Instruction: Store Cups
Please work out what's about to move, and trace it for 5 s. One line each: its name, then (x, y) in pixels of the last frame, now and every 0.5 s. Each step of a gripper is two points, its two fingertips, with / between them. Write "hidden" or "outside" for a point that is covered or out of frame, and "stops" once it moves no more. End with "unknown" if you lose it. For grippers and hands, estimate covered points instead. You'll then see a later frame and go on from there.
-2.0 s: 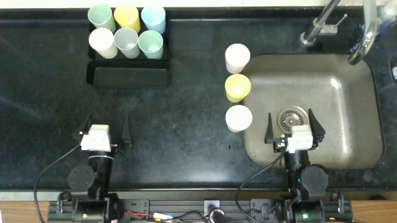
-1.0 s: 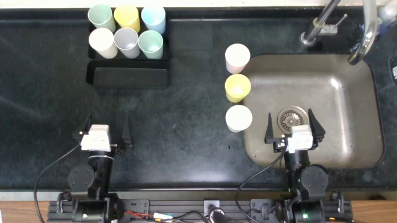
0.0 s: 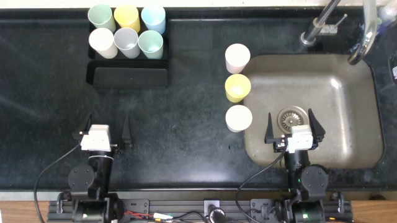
pink cup: (238, 58) (238, 58) (238, 58) (238, 58) (238, 58) (238, 58) (212, 53) (149, 39) (85, 25) (94, 43) (101, 57)
robot's left gripper: (92, 114)/(125, 116) (95, 90)/(126, 91) outside (212, 35)/(241, 36) (207, 41)/(235, 42) (205, 46)/(234, 47) (212, 56)/(235, 58) (206, 50)/(207, 50) (73, 33)/(74, 33) (87, 59)/(88, 58) (90, 65)/(90, 65)

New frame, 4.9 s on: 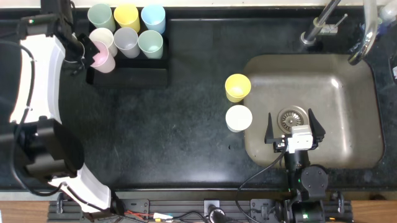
pink cup: (100, 57) (101, 59) (101, 63) (103, 66) stops
yellow cup: (238, 88) (238, 88) (238, 88) (238, 88) (238, 88) (238, 88) (237, 88) (236, 88) (235, 88) (220, 76) (118, 66)
robot's left gripper: (89, 64)/(89, 64) (88, 67)/(89, 66) (91, 71)/(91, 71) (94, 75)/(94, 74) (81, 85)/(104, 67) (101, 56)/(130, 38) (206, 75)/(238, 75) (208, 86)/(238, 85) (221, 86)/(224, 86) (210, 78)/(210, 78) (105, 72)/(105, 72)

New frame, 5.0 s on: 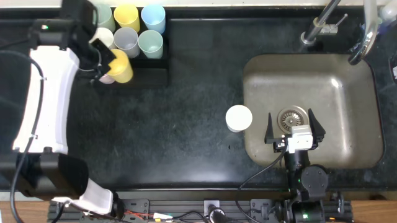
yellow cup: (118, 66) (122, 64) (125, 65) (128, 69) stops
robot's left gripper: (105, 72)/(105, 72) (108, 67)/(109, 67) (113, 71)/(114, 70) (108, 76)/(119, 64) (108, 67)/(135, 48) (98, 100)/(131, 102) (103, 114)/(137, 121) (107, 121)/(139, 128) (113, 112)/(145, 123) stops

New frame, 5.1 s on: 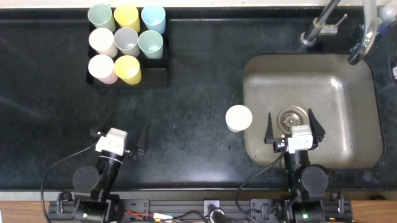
white cup: (239, 118) (239, 118) (239, 118) (239, 118) (239, 118) (228, 105) (211, 83) (193, 61) (177, 61) (161, 67) (158, 69)
robot's right gripper: (271, 114)/(307, 109) (276, 119)/(319, 104) (252, 123)/(282, 114) (248, 114)/(276, 101) (244, 113)/(270, 98) (243, 114)/(267, 100) (251, 108)/(251, 108) (211, 55)/(211, 55) (177, 59)/(177, 59) (170, 61)/(170, 61) (168, 62)/(168, 62)

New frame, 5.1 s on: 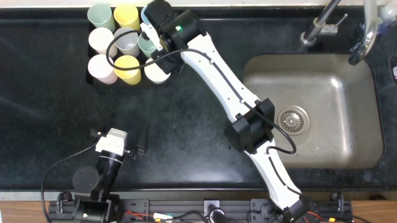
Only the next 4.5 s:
robot's right gripper: (168, 61)/(168, 61) (166, 59)/(166, 59) (169, 61)/(169, 61) (168, 64)/(171, 61) (164, 70)/(183, 49) (236, 30)/(275, 19) (284, 96)/(322, 97) (285, 107)/(328, 104) (282, 112)/(318, 111) (293, 111)/(330, 114)

